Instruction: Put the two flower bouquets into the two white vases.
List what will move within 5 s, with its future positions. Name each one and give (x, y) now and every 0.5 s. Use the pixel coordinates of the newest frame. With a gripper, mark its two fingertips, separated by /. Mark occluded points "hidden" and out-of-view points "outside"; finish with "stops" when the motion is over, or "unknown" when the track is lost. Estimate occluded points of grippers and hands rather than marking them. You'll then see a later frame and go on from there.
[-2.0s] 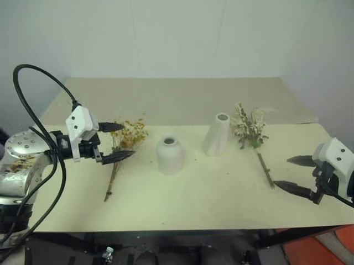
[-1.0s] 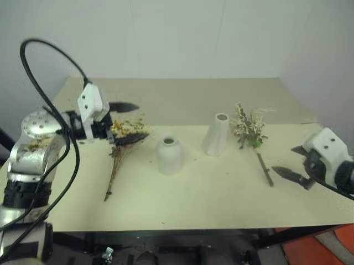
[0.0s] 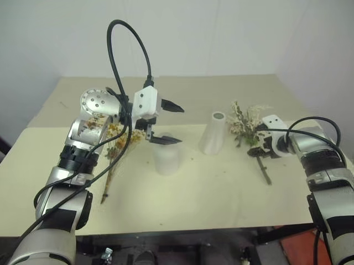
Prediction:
pink rose bouquet: (252, 134) (278, 85) (305, 35) (285, 21) (265, 30) (252, 37) (247, 43) (241, 52) (240, 56) (234, 58) (227, 66)
left gripper: (184, 112)/(183, 141) (175, 110)/(176, 139) (166, 108)/(170, 136) (163, 111)/(169, 138) (162, 113)/(170, 141) (161, 113)/(169, 140) (161, 112)/(169, 140) (161, 111)/(168, 139) (161, 111)/(168, 139) (161, 108)/(168, 136) (146, 107)/(157, 133)
right gripper: (254, 135)/(247, 153) (276, 89)/(270, 101) (297, 44)/(292, 49) (272, 36)/(268, 37) (249, 51)/(245, 52) (237, 65)/(232, 66) (232, 76)/(227, 77) (226, 88)/(221, 88) (227, 92)/(218, 93) (230, 96)/(212, 100) (227, 110)/(209, 119)

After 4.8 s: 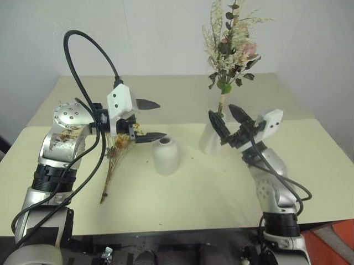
pink rose bouquet: (230, 60) (224, 75) (222, 82) (225, 82) stops
yellow flower bouquet: (122, 150) (122, 150) (122, 150) (122, 150) (122, 132) (119, 86) (117, 40) (138, 38) (156, 52) (165, 68) (170, 88)
left gripper: (160, 106)/(167, 134) (124, 110)/(141, 130) (104, 135)/(121, 151) (104, 154)/(117, 167) (113, 142)/(122, 150) (118, 101)/(125, 106) (124, 60)/(128, 62) (147, 65)/(150, 68) (163, 85)/(165, 88) (171, 105)/(173, 108) (175, 113)/(176, 118)
right gripper: (229, 104)/(209, 110) (225, 119)/(209, 132) (216, 131)/(205, 153) (210, 137)/(201, 163) (210, 137)/(201, 163) (214, 134)/(204, 160) (217, 132)/(206, 157) (224, 137)/(211, 161) (230, 140)/(215, 163) (233, 140)/(216, 162) (234, 140)/(217, 162)

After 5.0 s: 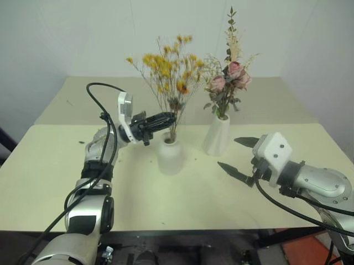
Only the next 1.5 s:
yellow flower bouquet: (170, 88) (176, 112) stops
left gripper: (175, 113)/(176, 118) (163, 124)/(165, 142) (128, 128)/(137, 147) (113, 131)/(124, 151)
right gripper: (234, 140)/(217, 162) (232, 142)/(216, 163) (238, 144)/(223, 165) (274, 142)/(259, 163)

